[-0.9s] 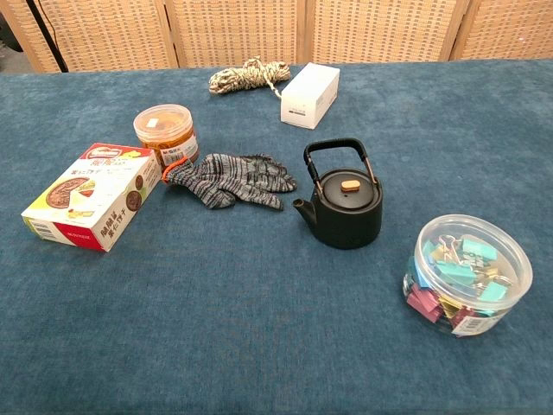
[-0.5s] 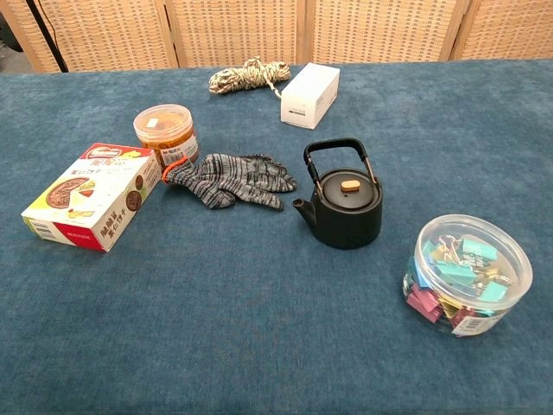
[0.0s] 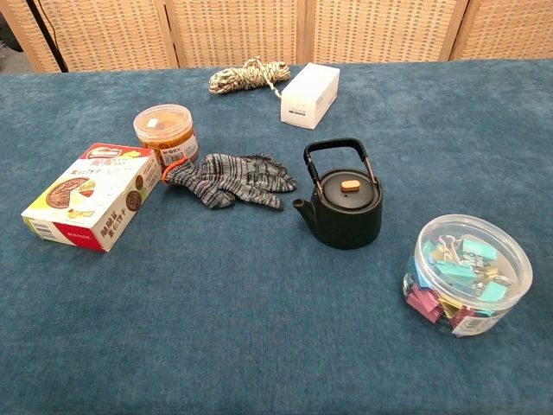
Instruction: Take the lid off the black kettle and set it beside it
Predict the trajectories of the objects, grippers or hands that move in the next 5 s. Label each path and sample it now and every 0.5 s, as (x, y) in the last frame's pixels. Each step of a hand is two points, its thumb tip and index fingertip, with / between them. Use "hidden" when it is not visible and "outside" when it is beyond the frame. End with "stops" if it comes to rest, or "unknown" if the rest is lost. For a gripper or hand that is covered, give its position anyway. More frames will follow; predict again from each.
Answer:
black kettle lid with orange knob: (348, 189) (348, 189) (348, 189) (348, 189) (348, 189) (348, 189) (348, 189) (349, 188) (353, 179) (386, 141) (418, 172)
five-fingered robot hand: outside (411, 162)/(360, 94) (315, 178)/(296, 151) (340, 173)/(322, 155) (361, 188)/(342, 172) (350, 196)/(339, 179) (347, 193)/(337, 181) (346, 191)/(340, 180) (351, 182)/(345, 170) (384, 142)/(378, 130) (416, 172)/(409, 160)

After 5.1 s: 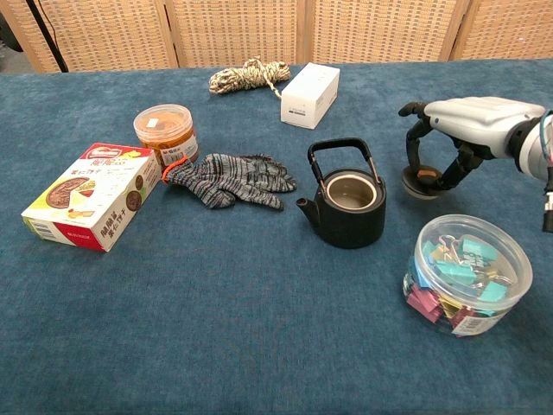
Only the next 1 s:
black kettle lid with orange knob: (424, 182) (419, 193) (417, 198)
five-fingered robot hand: (422, 182)/(415, 169) (474, 142)/(444, 90) outside

